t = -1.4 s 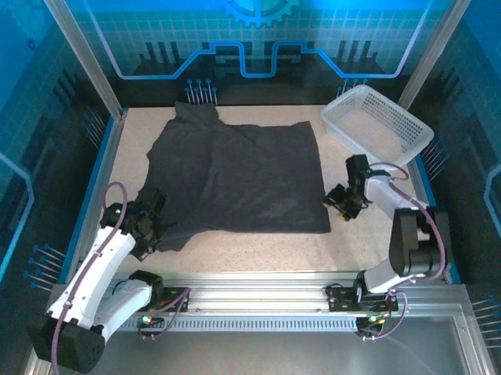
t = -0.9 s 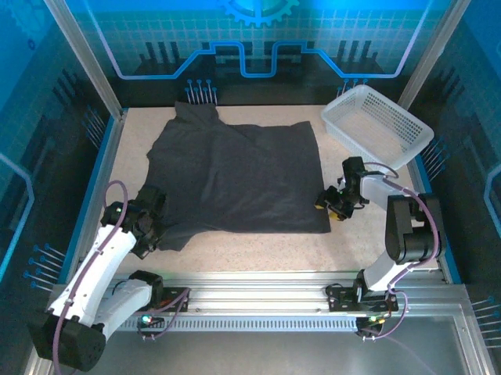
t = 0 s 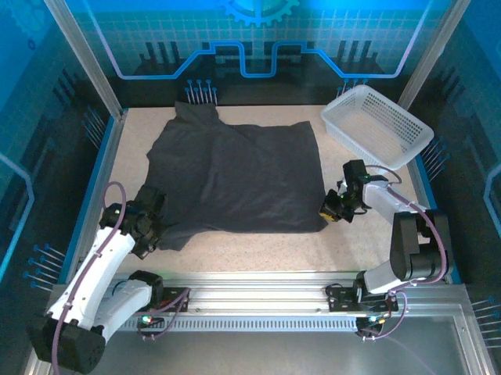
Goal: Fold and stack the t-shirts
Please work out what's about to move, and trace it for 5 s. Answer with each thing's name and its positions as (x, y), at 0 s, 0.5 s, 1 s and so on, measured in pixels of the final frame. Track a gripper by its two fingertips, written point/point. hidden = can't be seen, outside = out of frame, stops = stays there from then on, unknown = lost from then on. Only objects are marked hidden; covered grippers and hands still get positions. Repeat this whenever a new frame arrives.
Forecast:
robot's left gripper: (150, 242)/(150, 242) (150, 242)/(150, 242) (150, 242)/(150, 242) (153, 243)/(153, 243) (154, 244)/(154, 244) (156, 247)/(156, 247) (158, 249)/(159, 249) (161, 254)/(161, 253) (161, 253)/(161, 253) (161, 253)/(161, 252) (155, 236)/(167, 222)
robot's right gripper: (321, 214)/(323, 215) (324, 207)/(325, 208) (325, 198)/(325, 199) (325, 195)/(326, 195) (328, 191)/(329, 191) (328, 192)/(329, 192) (325, 193)/(332, 198) (333, 213)/(343, 220) (323, 214)/(332, 221) (321, 210)/(327, 215) (332, 206)/(333, 206)

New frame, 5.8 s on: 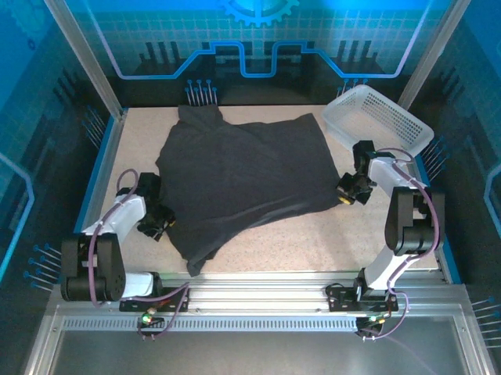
dark grey t-shirt: (238, 176) (241, 143) (243, 110) (229, 116) (230, 145) (221, 100) (233, 143) (242, 167) (241, 168) (238, 173) (235, 178)
robot's left gripper: (161, 235)/(169, 226) (170, 231)/(170, 231) (140, 97)/(140, 97) (75, 88)/(75, 87) (120, 78)/(119, 77) (86, 40)/(86, 40) (151, 186)/(153, 177) (170, 225)/(179, 212) (187, 261)/(194, 251) (172, 253)/(172, 253) (160, 261)/(160, 260)
robot's right gripper: (343, 200)/(344, 200) (339, 200)/(339, 200) (353, 76)/(354, 77) (385, 88)/(385, 88) (348, 57)/(348, 58) (364, 52)/(364, 53) (341, 183)/(341, 183) (337, 192)/(349, 201) (343, 198)/(356, 207) (345, 211)/(354, 222) (336, 219)/(342, 232)

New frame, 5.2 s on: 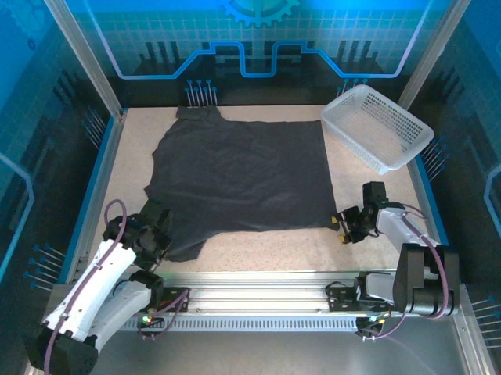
dark grey t-shirt: (234, 180) (234, 180) (240, 164) (239, 160) (239, 159) (239, 159) (239, 162) (240, 172) (242, 183) (243, 191) (243, 191)
robot's left gripper: (159, 257)/(160, 257) (157, 255)/(157, 255) (163, 180)/(163, 180) (170, 148)/(170, 148) (157, 154)/(168, 144) (148, 204)/(154, 189) (154, 200)/(156, 196) (148, 202)/(148, 202) (147, 246)/(149, 238) (176, 230)/(181, 212) (190, 218)/(191, 215)
robot's right gripper: (334, 222)/(339, 235) (333, 227)/(334, 228) (333, 183)/(333, 184) (328, 171)/(328, 171) (320, 161)/(330, 168) (321, 190)/(333, 198) (321, 192)/(328, 199) (330, 192)/(330, 192) (334, 220)/(344, 225) (276, 187)/(290, 191) (261, 186)/(273, 189)

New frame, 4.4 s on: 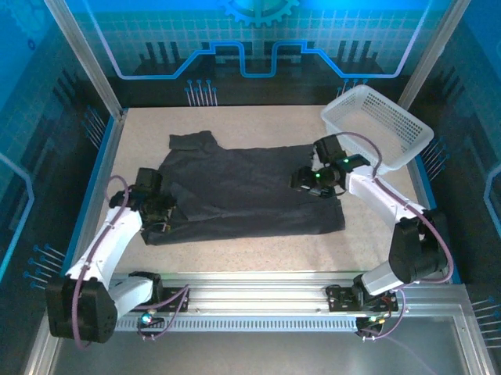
robot's left gripper: (166, 225)/(172, 208) (188, 225)/(190, 216) (202, 193)/(202, 193) (217, 190)/(217, 189) (220, 188)/(229, 184) (191, 180)/(202, 172) (194, 185)/(200, 180) (199, 184)/(205, 180) (216, 191)/(227, 190) (222, 195)/(224, 195) (230, 202)/(232, 202)
robot's right gripper: (294, 185)/(308, 190) (260, 186)/(272, 190) (266, 184)/(276, 187) (269, 189)/(279, 193) (272, 194)/(283, 199) (274, 200)/(285, 204) (271, 198)/(282, 202) stops

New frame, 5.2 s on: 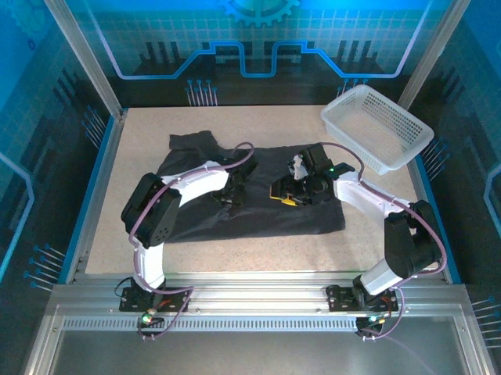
dark grey t-shirt: (243, 191) (243, 191) (232, 199) (227, 202) (226, 202) (226, 202) (226, 201) (226, 201) (226, 202) (227, 206) (228, 212)
robot's left gripper: (221, 197)/(234, 201) (186, 207)/(191, 204) (173, 219)/(176, 215) (150, 182)/(158, 169) (147, 153)/(157, 142) (161, 146)/(163, 144) (166, 127)/(166, 127) (173, 130)/(173, 130) (172, 132)/(172, 132) (159, 157)/(159, 157) (138, 210)/(138, 210)
robot's right gripper: (271, 196)/(282, 200) (290, 211)/(298, 214) (286, 229)/(295, 229) (272, 206)/(285, 208) (277, 171)/(289, 175) (281, 173)/(293, 177) (296, 155)/(308, 159) (301, 152)/(312, 155) (307, 156)/(307, 156) (310, 152)/(311, 153) (321, 191)/(321, 191)

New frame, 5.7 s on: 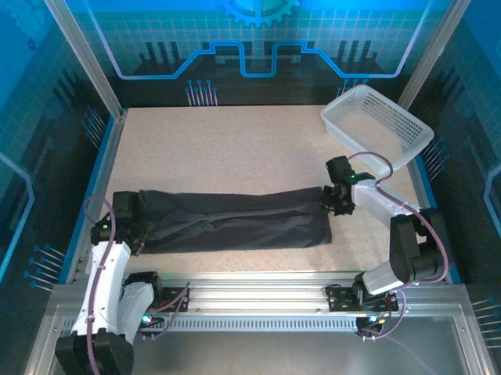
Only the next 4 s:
dark grey t-shirt: (229, 221) (229, 222) (229, 222) (229, 221) (229, 215) (229, 208) (228, 201) (228, 197) (228, 192)
robot's left gripper: (141, 235)/(141, 235) (145, 221)/(150, 211) (141, 207)/(148, 194) (143, 204)/(151, 193) (145, 200)/(145, 200) (138, 197)/(138, 196) (141, 176)/(141, 176) (136, 184)/(142, 172) (176, 189)/(184, 183)
robot's right gripper: (327, 205)/(334, 207) (319, 189)/(328, 192) (323, 216)/(324, 216) (318, 199)/(325, 202) (316, 201)/(323, 204) (316, 195)/(321, 198) (312, 165)/(316, 167) (311, 158)/(322, 161) (273, 166)/(283, 169)

